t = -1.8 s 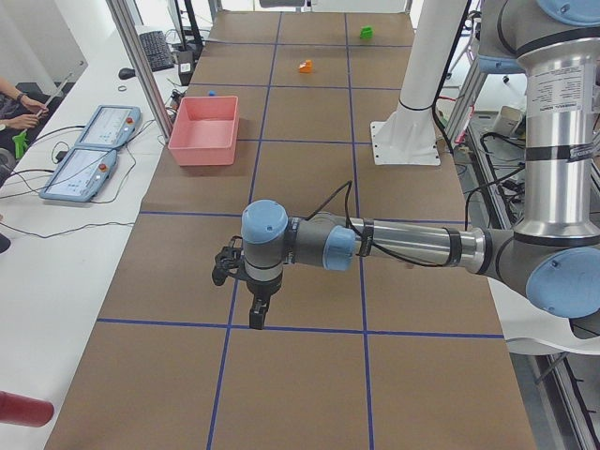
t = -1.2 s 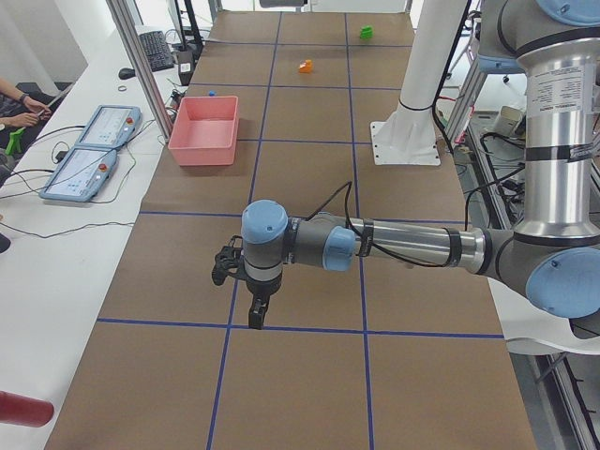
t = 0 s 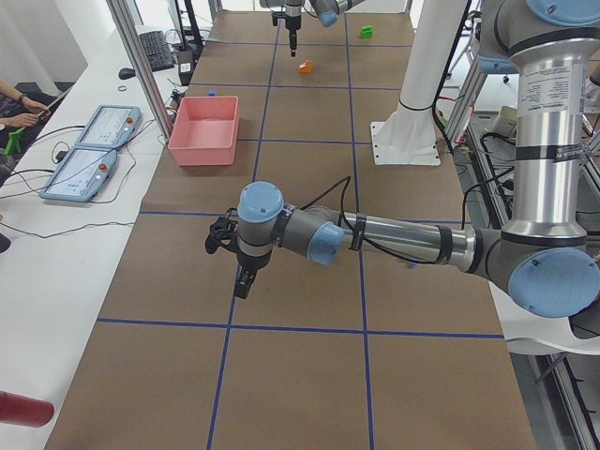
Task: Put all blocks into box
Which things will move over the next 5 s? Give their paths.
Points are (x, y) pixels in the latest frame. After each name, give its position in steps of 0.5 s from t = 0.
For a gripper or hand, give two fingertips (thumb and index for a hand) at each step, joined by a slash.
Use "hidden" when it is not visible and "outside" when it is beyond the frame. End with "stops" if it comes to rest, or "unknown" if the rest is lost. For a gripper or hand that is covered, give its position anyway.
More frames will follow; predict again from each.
orange block: (306, 67) (306, 67) (306, 67) (303, 64) (291, 52) (278, 40) (266, 39) (253, 42) (245, 49) (238, 57) (230, 68)
purple block: hidden hidden hidden hidden hidden (321, 246) (321, 246) (321, 246) (321, 246) (322, 241) (318, 229)
robot's left gripper: (243, 294)/(256, 265) (243, 292)/(256, 263) (243, 291)/(256, 262) (244, 289)/(257, 261) (255, 271)/(269, 246) (275, 250)/(289, 227) (292, 241)/(309, 223) (304, 247)/(320, 230) (313, 255)/(329, 238) (321, 253)/(332, 240) (327, 235)/(332, 228)
robot's right gripper: (294, 57)/(292, 49) (304, 65)/(303, 57) (307, 71)/(306, 63) (307, 69)/(307, 66) (297, 51)/(297, 48) (281, 40)/(281, 38) (266, 41)/(265, 39) (256, 44)/(256, 42) (248, 52)/(248, 50) (242, 60)/(242, 58) (232, 68)/(232, 65)

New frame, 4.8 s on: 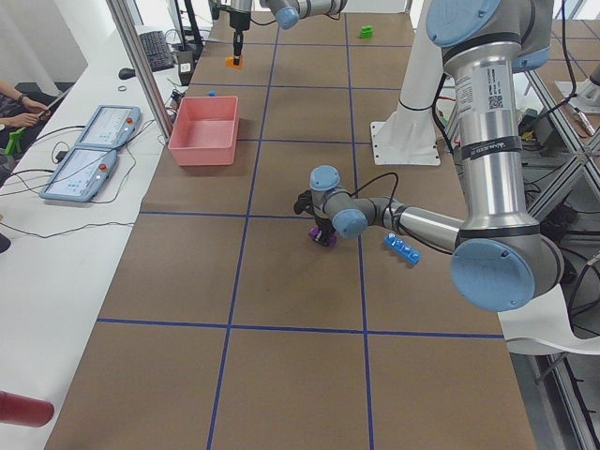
orange block: (233, 62) (224, 80) (215, 98) (206, 117) (209, 126) (213, 134) stops
purple block: (322, 237) (309, 215) (296, 193) (283, 171) (259, 141) (234, 111) (206, 95) (197, 97) (196, 107) (198, 118) (204, 130)
robot's left gripper: (326, 244)/(331, 237) (326, 220)/(330, 212) (303, 197)/(306, 189) (287, 178)/(291, 171) (267, 147)/(270, 139) (241, 117)/(242, 109) (211, 100)/(211, 92) (201, 104)/(201, 97) (203, 115)/(203, 108) (205, 123)/(205, 116) (207, 130)/(207, 119)
robot's right gripper: (237, 65)/(237, 62) (219, 78)/(219, 74) (203, 97)/(203, 92) (205, 112)/(205, 106) (204, 105)/(203, 93) (210, 68)/(212, 58) (222, 45)/(221, 34) (228, 45)/(225, 34) (229, 57)/(225, 46) (222, 74)/(220, 63) (213, 91)/(213, 79)

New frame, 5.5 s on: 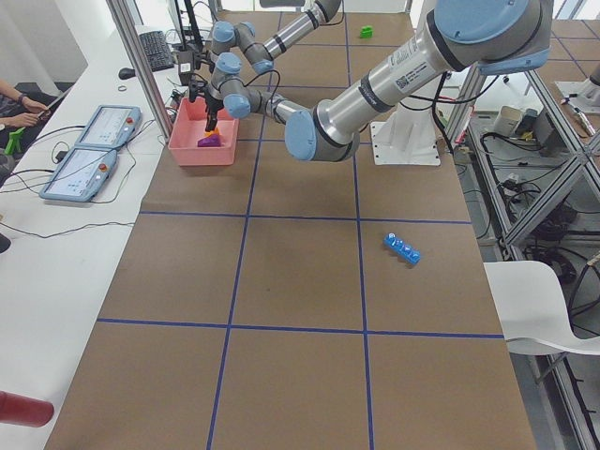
small blue block: hidden hidden hidden hidden hidden hidden hidden (195, 80) (200, 95) (205, 112) (209, 124)
robot's left gripper: (208, 131)/(208, 114) (208, 129)/(208, 112) (207, 127)/(208, 109) (207, 126)/(208, 108) (207, 124)/(208, 105) (209, 119)/(210, 100) (216, 113)/(217, 94) (237, 142)/(242, 124) (271, 180)/(279, 162) (298, 207)/(307, 188) (331, 231)/(343, 212)
robot's right gripper: (214, 98)/(214, 85) (215, 98)/(215, 87) (214, 99)/(214, 91) (215, 100)/(215, 92) (214, 99)/(214, 94) (204, 88)/(204, 84) (193, 58)/(194, 54) (198, 78)/(198, 74) (205, 104)/(205, 100) (206, 110)/(206, 99) (205, 97)/(206, 86)

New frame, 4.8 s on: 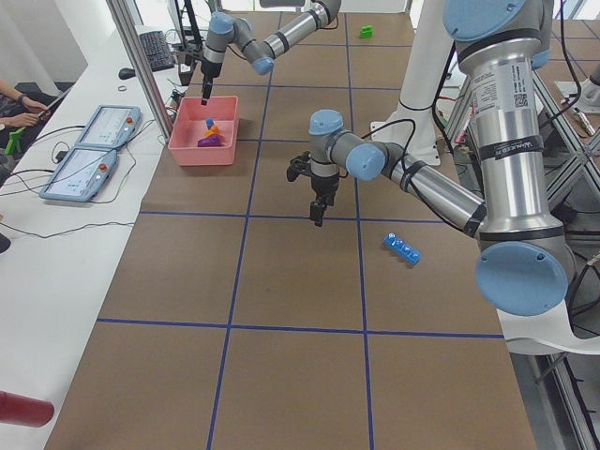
long blue block: (401, 249) (401, 249) (401, 249) (401, 249) (401, 249) (401, 249) (402, 249) (403, 249) (405, 237) (406, 216) (372, 192)
robot's left gripper: (318, 225)/(329, 206) (353, 238)/(367, 219) (384, 237)/(398, 220) (396, 241)/(410, 225) (394, 248)/(408, 232) (394, 250)/(408, 234) (394, 252)/(408, 237) (397, 253)/(407, 241) (399, 245)/(404, 239) (400, 221)/(404, 215) (379, 191)/(381, 184)
robot's right gripper: (204, 104)/(205, 93) (211, 80)/(213, 69) (226, 56)/(228, 47) (236, 47)/(236, 39) (246, 40)/(246, 34) (249, 36)/(249, 30) (250, 35)/(249, 29) (249, 34)/(249, 28) (249, 32)/(248, 26) (251, 27)/(250, 21) (270, 26)/(268, 19)

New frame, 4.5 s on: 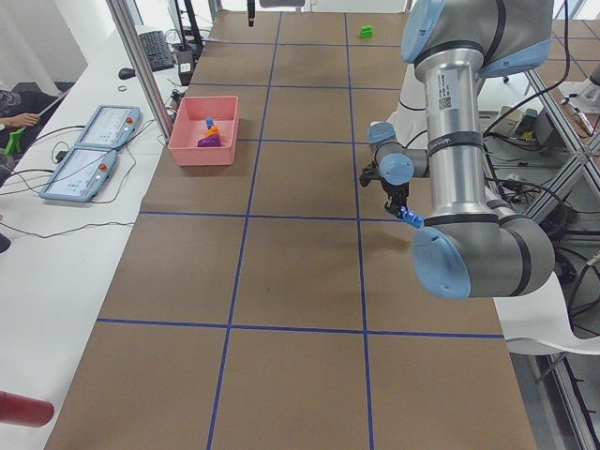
long blue block: (406, 215) (369, 190) (331, 165) (294, 140) (271, 123) (253, 111) (240, 103) (222, 98) (209, 96) stops
hand on the right: outside outside outside outside outside outside outside outside (30, 103)/(28, 110) (39, 108)/(43, 113) (39, 109)/(44, 114)
robot's left gripper: (400, 218)/(404, 212) (375, 189)/(378, 182) (335, 167)/(337, 159) (291, 145)/(293, 137) (263, 124)/(265, 116) (254, 121)/(256, 112) (238, 109)/(240, 101) (216, 102)/(218, 94) (206, 100)/(209, 93) stops
robot's right gripper: (252, 27)/(251, 20) (272, 26)/(271, 19) (304, 29)/(301, 21) (329, 35)/(324, 28) (348, 35)/(341, 29) (359, 31)/(352, 24) (363, 32)/(355, 25) (366, 33)/(359, 27) (367, 33)/(362, 29) (365, 33)/(363, 31) (373, 26)/(370, 24)

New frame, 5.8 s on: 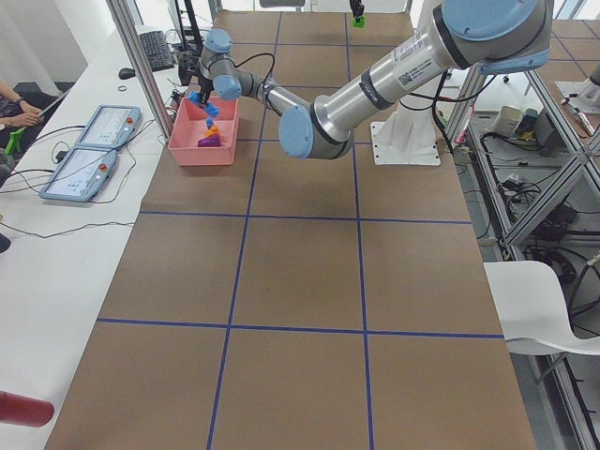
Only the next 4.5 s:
orange block: (213, 132) (211, 130) (209, 128) hidden hidden hidden hidden (200, 129) stops
long blue block: (203, 104) (210, 120) (216, 136) (217, 140) hidden hidden hidden (217, 140) stops
green block: (358, 21) (328, 12) (299, 3) (261, 3) (229, 30) (226, 63) (226, 96) (226, 126) stops
robot's left gripper: (202, 108)/(204, 100) (201, 103)/(205, 84) (203, 118)/(206, 99) (204, 160)/(206, 140) (206, 219)/(213, 198) (213, 261)/(223, 239) (208, 273)/(221, 251) (208, 271)/(220, 248) (208, 274)/(220, 251) (208, 289)/(223, 265)
robot's right gripper: (358, 22)/(355, 20) (336, 16)/(334, 13) (300, 2)/outside outside (228, 25)/(228, 22) (206, 67)/(206, 63) (209, 97)/(208, 92) (207, 91)/(207, 80) (213, 49)/(214, 38) (238, 21)/(234, 10)

